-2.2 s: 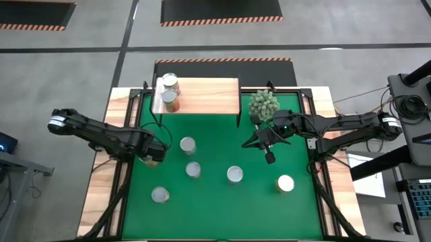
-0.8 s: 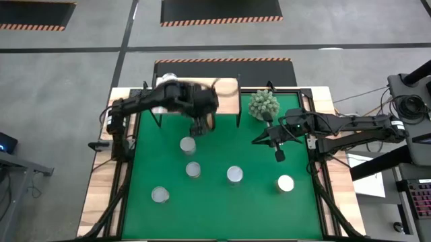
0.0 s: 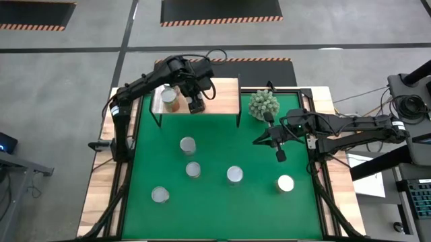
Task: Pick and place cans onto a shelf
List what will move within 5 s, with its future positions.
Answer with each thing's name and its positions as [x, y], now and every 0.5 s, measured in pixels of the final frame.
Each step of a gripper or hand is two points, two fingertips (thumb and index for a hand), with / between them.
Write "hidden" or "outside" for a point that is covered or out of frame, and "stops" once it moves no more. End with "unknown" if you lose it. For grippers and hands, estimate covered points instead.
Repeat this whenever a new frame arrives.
robot's left gripper: [194, 91]/[198, 104] [192, 91]/[196, 103] [191, 91]/[197, 104] [192, 88]/[197, 102] [196, 103]/[196, 113] [187, 107]/[187, 108] [191, 104]/[191, 104] [201, 130]/[201, 130] [193, 122]/[193, 122] [190, 114]/[190, 114] [192, 107]/[192, 107]
robot's right gripper: [253, 144]/[253, 144] [253, 144]/[253, 144] [253, 144]/[253, 144] [253, 144]/[253, 144] [253, 143]/[253, 143] [253, 144]/[253, 144] [253, 144]/[253, 144] [249, 138]/[249, 138] [223, 119]/[223, 119] [206, 83]/[206, 83] [197, 87]/[197, 87]

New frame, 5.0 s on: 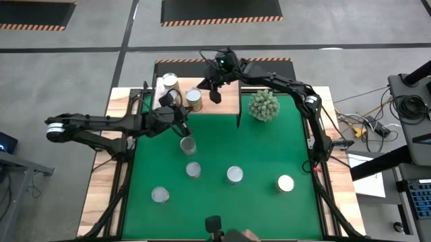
human hand: [238, 241]/[236, 234] outside outside outside outside [230, 241]/[224, 238] [232, 240]/[223, 234] [245, 241]/[240, 238] outside outside outside
robot's left gripper: [192, 107]/[192, 107] [192, 107]/[192, 107] [189, 108]/[189, 108] [183, 109]/[183, 109] [183, 110]/[183, 110] [192, 117]/[192, 117] [190, 109]/[190, 109] [192, 107]/[192, 107] [191, 109]/[191, 109] stops

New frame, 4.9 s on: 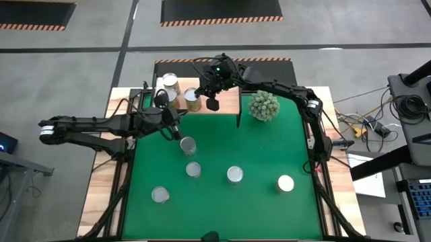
green-labelled can: [284, 184] [284, 184] [284, 184] [284, 184] [284, 184] [284, 184] [283, 184] [280, 184] [263, 179] [234, 143] [223, 99]
robot's left gripper: [188, 110]/[188, 110] [187, 109]/[187, 109] [191, 115]/[191, 115] [189, 142]/[189, 142] [191, 155]/[191, 155] [191, 154]/[191, 154] [191, 154]/[191, 154] [191, 152]/[191, 152] [191, 150]/[191, 150] [182, 139]/[182, 139] [181, 137]/[181, 137]
robot's right gripper: [195, 93]/[195, 93] [196, 92]/[196, 92] [216, 128]/[216, 128] [248, 176]/[248, 176] [286, 181]/[286, 181] [289, 189]/[295, 179] [284, 195]/[293, 180] [278, 190]/[285, 179] [264, 190]/[271, 177] [232, 150]/[238, 135] [224, 89]/[230, 78]

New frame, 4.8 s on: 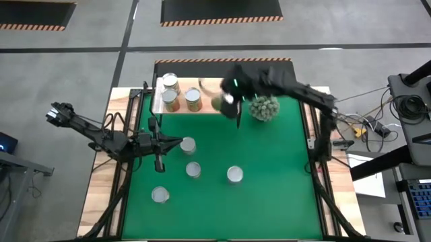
green-labelled can: [222, 101] [223, 95] [224, 89] [225, 88] [225, 87] [221, 87] [214, 87] [211, 88] [208, 89] [206, 87] [203, 87]
robot's left gripper: [182, 139]/[182, 139] [175, 122]/[175, 122] stops
robot's right gripper: [221, 104]/[228, 91] [224, 89]/[229, 78] [221, 89]/[227, 78] [219, 86]/[226, 73] [235, 82]/[238, 75] [231, 90]/[231, 90] [222, 90]/[222, 90] [220, 85]/[220, 85] [215, 91]/[215, 91] [215, 89]/[215, 89] [211, 90]/[211, 89]

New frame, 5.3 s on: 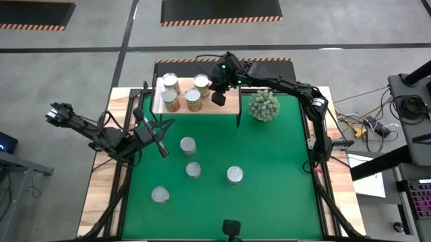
robot's right gripper: [209, 88]/[209, 88] [207, 87]/[207, 87] [204, 84]/[204, 84] [204, 79]/[204, 79] [204, 80]/[204, 80] [213, 104]/[213, 104] [229, 153]/[229, 153] [237, 165]/[237, 165] [238, 172]/[238, 168] [250, 177]/[248, 161] [243, 181]/[240, 165]

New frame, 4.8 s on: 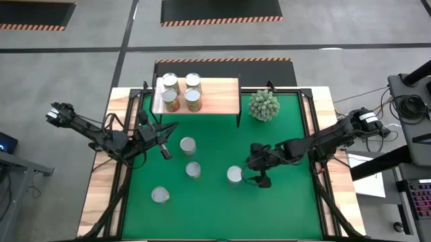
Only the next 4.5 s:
blue-labelled can: [234, 175] [234, 175] [234, 175] [229, 167] [223, 142] [221, 118] [219, 99] stops
robot's right gripper: [248, 180]/[245, 164] [237, 184]/[233, 168] [234, 183]/[231, 170] [228, 175]/[226, 161] [216, 140]/[219, 126] [220, 100]/[228, 90] [214, 102]/[221, 92] [212, 98]/[221, 86] [220, 91]/[223, 82] [227, 85]/[227, 84]

